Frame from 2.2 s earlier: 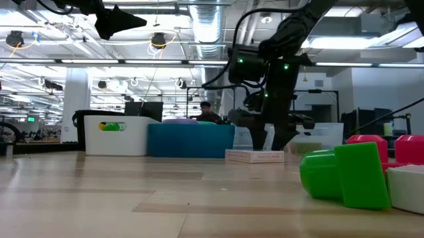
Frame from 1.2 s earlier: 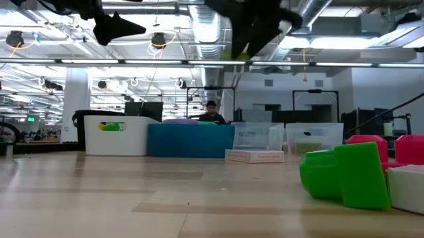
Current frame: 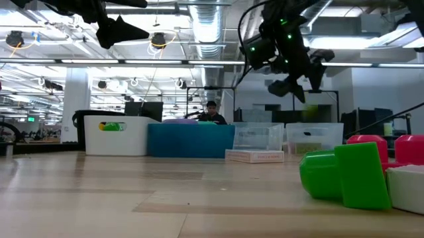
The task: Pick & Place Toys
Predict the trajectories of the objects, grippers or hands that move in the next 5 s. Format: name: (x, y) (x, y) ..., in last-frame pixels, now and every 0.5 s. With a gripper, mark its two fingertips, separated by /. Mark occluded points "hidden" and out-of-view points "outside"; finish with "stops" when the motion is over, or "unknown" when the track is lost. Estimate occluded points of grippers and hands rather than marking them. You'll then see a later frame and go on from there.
green toy block: (346, 176) (346, 176) (346, 176) (346, 176) (346, 176) (346, 176) (343, 176) (344, 182) (346, 188) stops
robot's left gripper: (149, 35)/(147, 7) (149, 34)/(147, 7) (149, 34)/(147, 6) (152, 24)/outside (156, 27)/outside (161, 28)/outside (161, 29)/outside (162, 25)/outside (151, 105)/(149, 87) (136, 135)/(129, 121) (60, 67)/(47, 49)
robot's right gripper: (303, 102)/(315, 93) (302, 104)/(314, 90) (290, 64)/(309, 74) (347, 33)/(346, 64) (381, 147)/(375, 143) (388, 160)/(382, 155) (383, 156)/(381, 156) (292, 75)/(292, 75) (257, 23)/(257, 23) (253, 34)/(253, 34) (252, 40)/(252, 40)

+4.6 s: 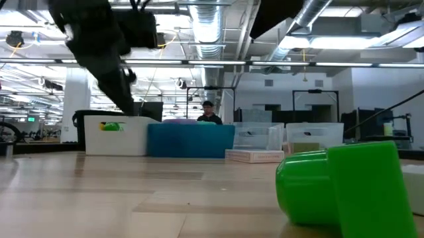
red toy block: hidden hidden hidden hidden hidden hidden (1, 81) (103, 82) (199, 83) (170, 87) (141, 92)
robot's left gripper: (132, 116)/(123, 101) (34, 65)/(19, 45) outside outside outside outside outside (178, 75)/(182, 54) (204, 85)/(213, 83) (169, 73)/(177, 79) (136, 77)/(145, 81)
robot's right gripper: (253, 37)/(253, 37) (252, 38)/(252, 38) (260, 30)/(262, 27) (276, 10)/(279, 9) outside outside (292, 26)/(295, 27) (276, 22)/(280, 23) (265, 10)/(268, 12) (265, 11)/(268, 13) (264, 24)/(268, 26)

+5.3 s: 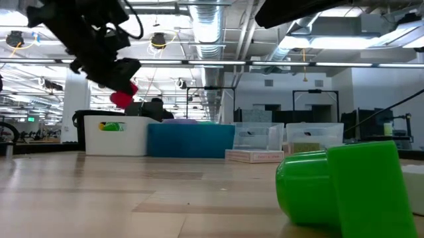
robot's left gripper: (123, 90)/(133, 92) (120, 99)/(130, 100) (121, 98)/(131, 99) (123, 97)/(133, 101) (127, 105)/(143, 107) (172, 27)/outside (176, 49)/outside (196, 75)/(177, 22) (205, 67)/(188, 19) (204, 70)/(193, 18) (203, 73)/(195, 15)
robot's right gripper: (260, 24)/(264, 26) (251, 30)/(255, 32) (249, 32)/(253, 34) (248, 33)/(252, 35) (246, 34)/(250, 35) (251, 28)/(254, 30) (241, 42)/(246, 44) (269, 55)/(273, 55) (357, 8)/(346, 20) outside outside/(416, 105)

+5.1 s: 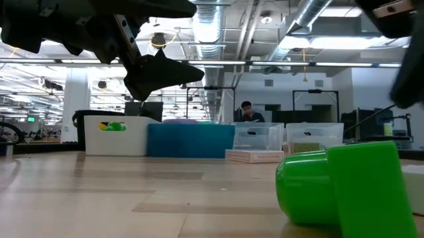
green toy block: (346, 191) (346, 191) (346, 191) (346, 191) (346, 191) (348, 184) (341, 184) (354, 187) stops
white cardboard box: (411, 189) (411, 189) (411, 189) (411, 189) (409, 188) hidden (399, 185) hidden hidden hidden hidden
robot's right gripper: outside/(400, 106) (387, 128)/(367, 125) (394, 128)/(375, 126) (400, 129)/(381, 129) (406, 179)/(363, 166) (304, 170)/(295, 164) (277, 150)/(277, 149) (272, 99)/(271, 101) (323, 86)/(300, 115) (326, 94)/(319, 144) (321, 71)/(318, 110)

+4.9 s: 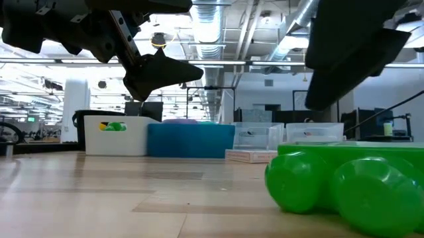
green toy block: (355, 186) (355, 186) (355, 186) (355, 186) (361, 165) (333, 73) (286, 10) hidden hidden hidden hidden
robot's left gripper: (202, 72)/(191, 8) (202, 72)/(191, 8) (202, 72)/(191, 8) (202, 72)/(191, 8) (200, 77)/(189, 15) (199, 79)/(188, 18) (207, 65)/(199, 4) (204, 34)/outside outside outside outside
robot's right gripper: (319, 68)/(315, 108) (323, 81)/(324, 116) (344, 76)/(340, 113) (317, 87)/(318, 118) (321, 197)/(325, 205) (280, 60)/(279, 63) (254, 2)/(254, 3) outside outside outside outside

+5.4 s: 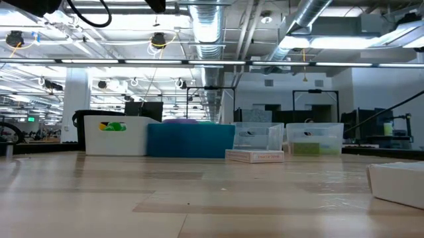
green toy block: hidden hidden hidden hidden (124, 54) (132, 88) hidden hidden hidden hidden hidden
robot's left gripper: outside outside outside (118, 28)/(123, 24) (135, 61)/(141, 59) (133, 101)/(147, 98) (161, 58)/(152, 25) (161, 3)/outside (170, 32)/(163, 5) (161, 73)/(152, 51) (147, 86)/(128, 60)
robot's right gripper: outside outside outside outside outside outside outside outside (250, 77)/(259, 76) (250, 119)/(269, 116) (236, 124)/(267, 122)

